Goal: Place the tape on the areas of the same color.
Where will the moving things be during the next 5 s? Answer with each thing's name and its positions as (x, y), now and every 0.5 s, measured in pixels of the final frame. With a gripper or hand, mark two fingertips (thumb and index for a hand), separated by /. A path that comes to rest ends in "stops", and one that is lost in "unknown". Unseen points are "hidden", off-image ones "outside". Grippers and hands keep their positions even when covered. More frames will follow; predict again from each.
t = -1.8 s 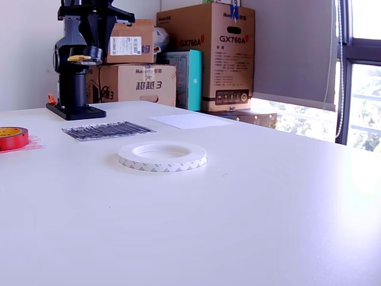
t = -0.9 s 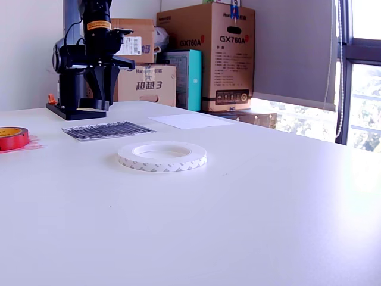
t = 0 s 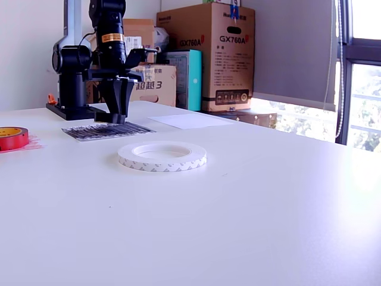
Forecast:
black tape roll: (110, 118) (108, 119) (109, 126) stops
black robot gripper: (118, 119)/(124, 117) (115, 118)/(124, 117) (113, 115)/(128, 114) (118, 82)/(138, 82) (117, 64)/(142, 63) (110, 76)/(140, 74) (121, 113)/(152, 111) (118, 141)/(149, 140) (113, 144)/(143, 143) (107, 148)/(137, 147) (108, 152)/(137, 151)
human hand: outside outside outside outside (340, 129)/(340, 134) (284, 125)/(284, 129) (293, 120)/(298, 125) (305, 120)/(308, 126) (328, 125)/(327, 132) (338, 129)/(336, 137) (339, 129)/(338, 137)

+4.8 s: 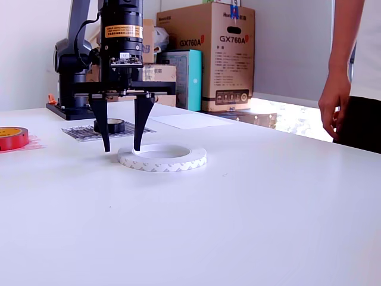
white tape roll: (163, 156) (163, 156) (163, 156) (164, 148) (168, 127) (172, 106) (226, 41) (231, 43) (197, 83) (184, 103) (188, 106)
black robot gripper: (107, 151)/(137, 150) (108, 152)/(137, 151) (108, 153)/(137, 152) (110, 147)/(138, 145) (117, 129)/(141, 127) (124, 111)/(144, 110) (198, 43)/(211, 42) (221, 43)/(227, 40) (189, 86)/(193, 84) (176, 106)/(180, 105) (179, 111)/(184, 109)

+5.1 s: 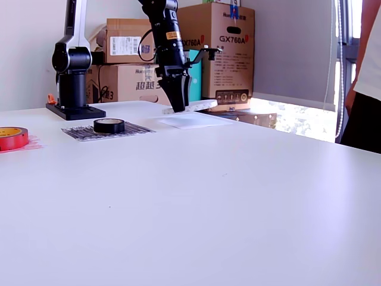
white tape roll: (190, 107) (192, 111) (191, 111) (190, 116) (190, 119) stops
black robot gripper: (180, 111)/(185, 110) (181, 116)/(187, 114) (180, 116)/(186, 114) (180, 116)/(188, 114) (187, 96)/(195, 94) outside outside outside (98, 4)/(108, 7) (97, 16)/(108, 20) (97, 31)/(108, 36)

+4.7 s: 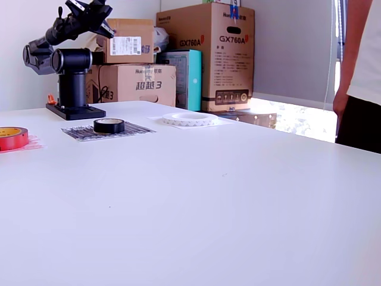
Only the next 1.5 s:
black robot gripper: (96, 24)/(108, 29) (98, 35)/(109, 40) (97, 44)/(107, 48) (96, 54)/(105, 57)

